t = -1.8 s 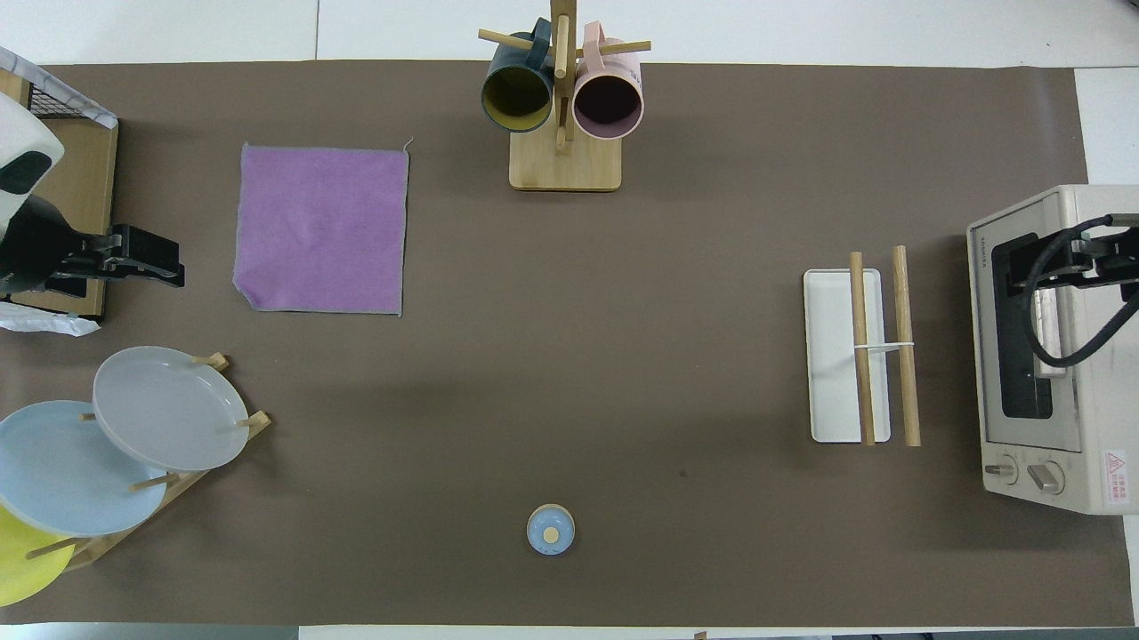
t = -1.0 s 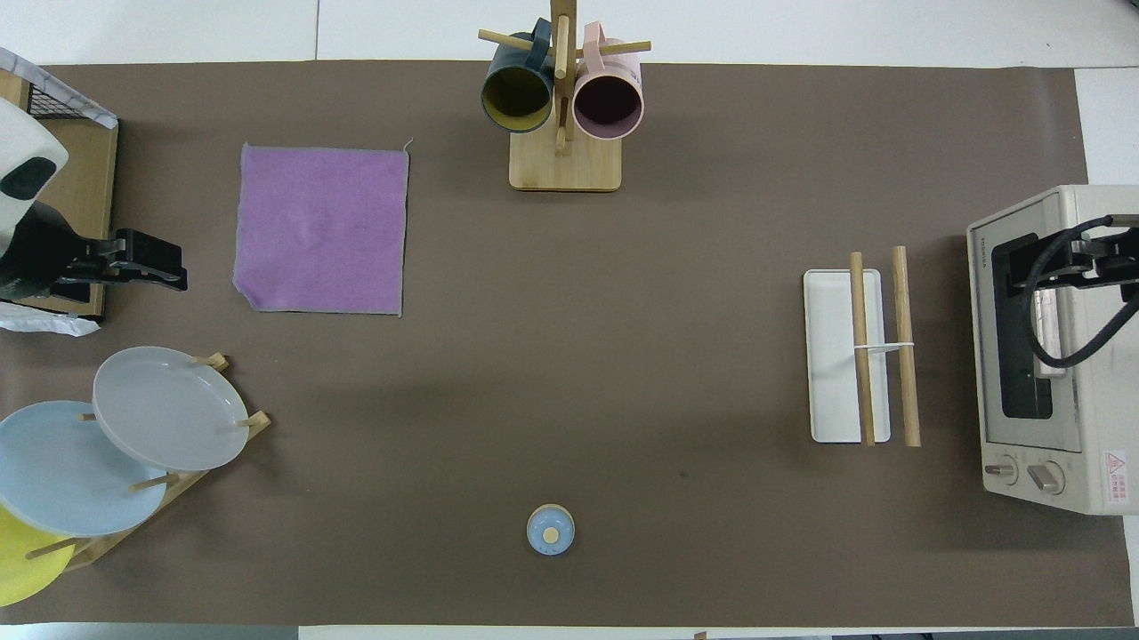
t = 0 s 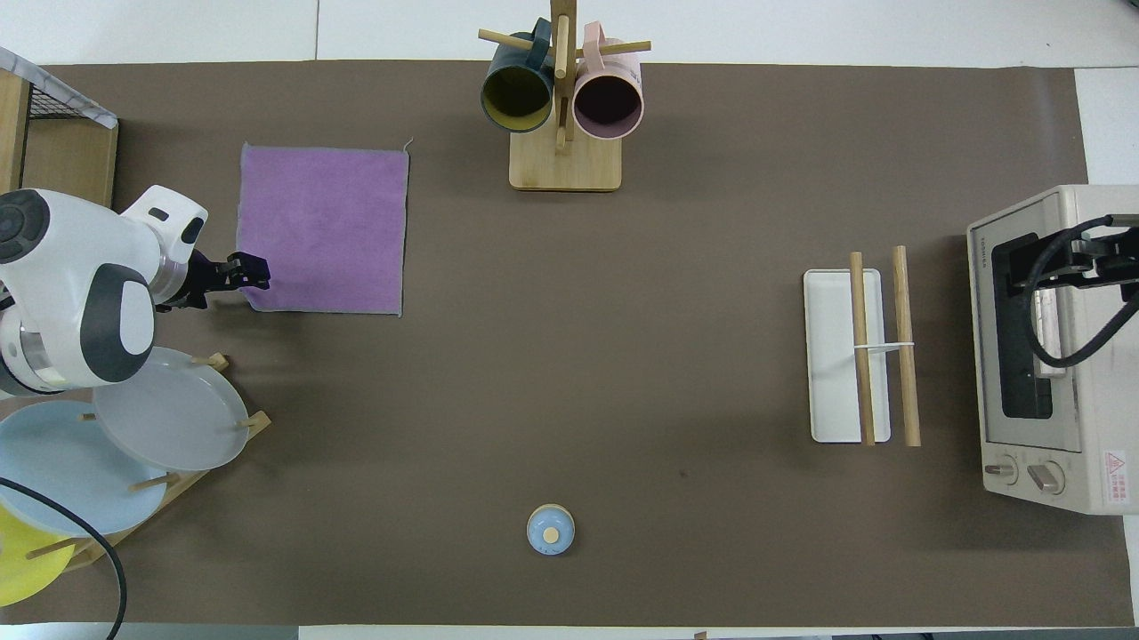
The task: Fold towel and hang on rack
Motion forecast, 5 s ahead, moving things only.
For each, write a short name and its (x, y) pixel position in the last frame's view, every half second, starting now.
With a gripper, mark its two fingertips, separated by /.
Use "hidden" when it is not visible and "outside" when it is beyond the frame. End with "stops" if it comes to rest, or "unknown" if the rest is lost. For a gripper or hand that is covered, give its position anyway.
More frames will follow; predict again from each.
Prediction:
purple and gray towel: (322, 229) (322, 229) (322, 229) (322, 229) (324, 229) (328, 229) (340, 227) (375, 235) (391, 241) stops
robot's left gripper: (261, 281)/(203, 299) (256, 278)/(214, 293) (248, 285)/(229, 292) (241, 290)/(240, 290) (236, 262)/(235, 262) (261, 268)/(259, 268) (290, 256)/(288, 256) (413, 298)/(412, 298) (398, 293)/(349, 288) (347, 257)/(293, 267) (370, 242)/(320, 254)

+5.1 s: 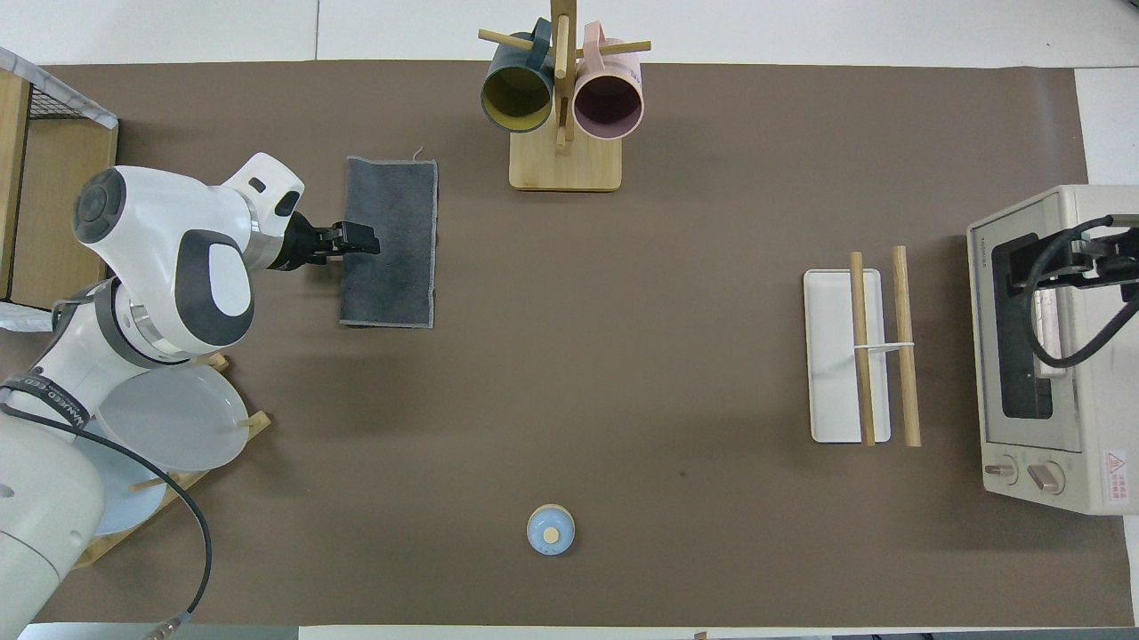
purple and gray towel: (390, 242) (390, 242) (390, 242) (390, 242) (388, 243) (382, 240) (356, 264) (363, 246) (390, 258) (464, 267) (496, 270)
robot's left gripper: (373, 244)/(325, 255) (381, 251)/(339, 258) (380, 260)/(337, 263) (372, 265)/(346, 267) (363, 269)/(360, 270) (355, 259)/(351, 259) (331, 243)/(328, 246) (345, 225)/(343, 229) (361, 219)/(362, 225) (433, 224)/(435, 229) (474, 226)/(476, 231)
robot's right gripper: (1124, 288)/(1015, 284) (1124, 288)/(1015, 284) (1109, 297)/(1002, 297) (1047, 305)/(951, 306) (1029, 316)/(937, 317) (992, 329)/(907, 322) (933, 352)/(860, 322) (889, 363)/(832, 309) (819, 344)/(800, 255) (662, 350)/(650, 254) (607, 289)/(606, 195)

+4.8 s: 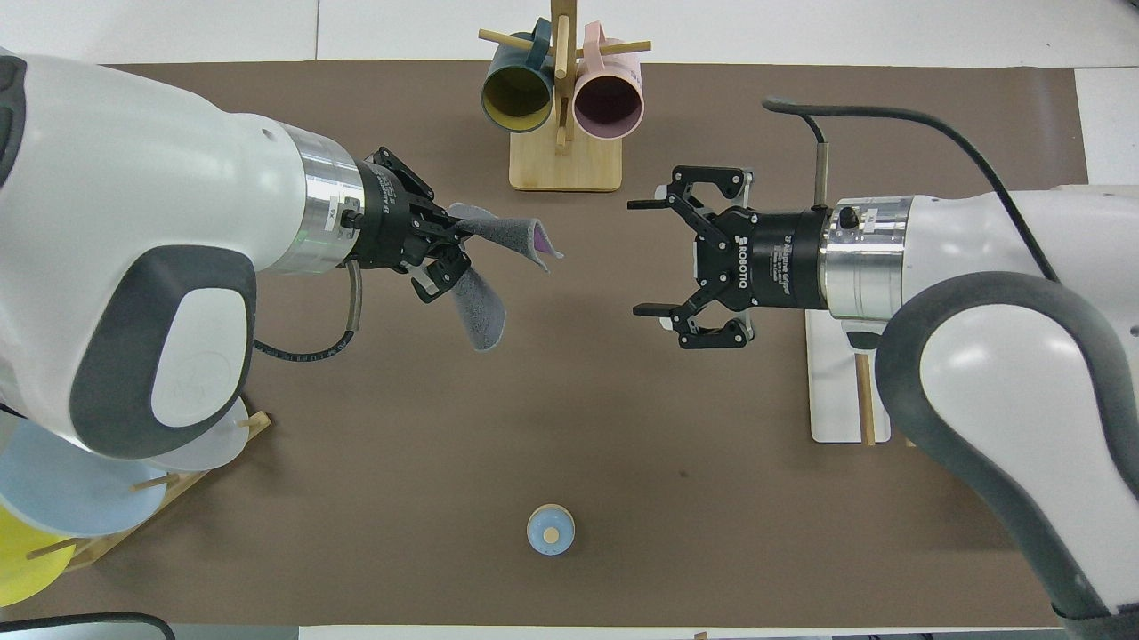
purple and gray towel: (488, 268) (508, 271) (527, 274) (524, 274) (519, 266) (526, 255) (577, 291) (680, 307) (768, 320) (829, 358) (874, 369)
robot's left gripper: (461, 229)/(464, 234) (498, 230)/(501, 235) (502, 236)/(505, 241) (502, 236)/(505, 241) (502, 239)/(505, 243) (490, 234)/(513, 270) (445, 230)/(468, 317) (285, 206)/(268, 290) (231, 240)/(169, 290) (175, 283)/(85, 294) (178, 287)/(85, 290)
robot's right gripper: (636, 303)/(631, 207) (557, 301)/(557, 205) (543, 270)/(549, 176) (517, 248)/(519, 205) (513, 231)/(514, 229) (516, 227)/(516, 225) (560, 274)/(559, 272) (698, 287)/(697, 285) (775, 300)/(774, 299) (841, 345)/(840, 344) (903, 357)/(902, 357)

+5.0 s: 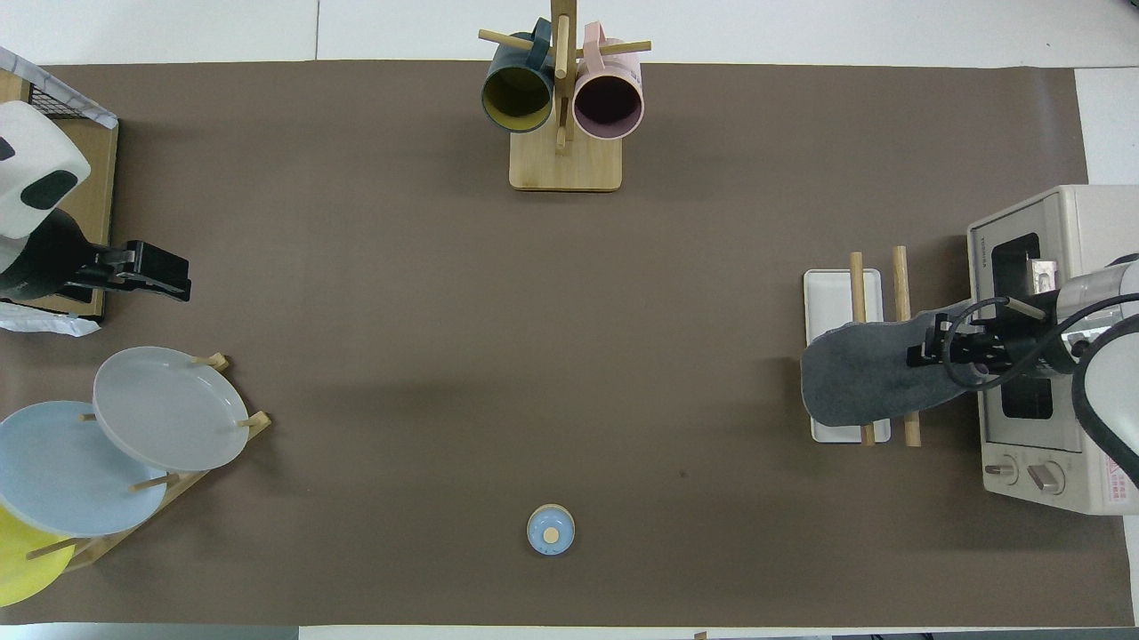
robot's right gripper: (910, 358)/(908, 357) (934, 368)/(932, 368) (946, 374)/(942, 373) (982, 366)/(928, 362) (1035, 348)/(957, 351) (1085, 328)/(994, 338) (1107, 327)/(1007, 341) (1093, 317)/(990, 331) (1088, 312)/(986, 321) (1101, 314)/(998, 322) (1106, 314)/(1002, 322)

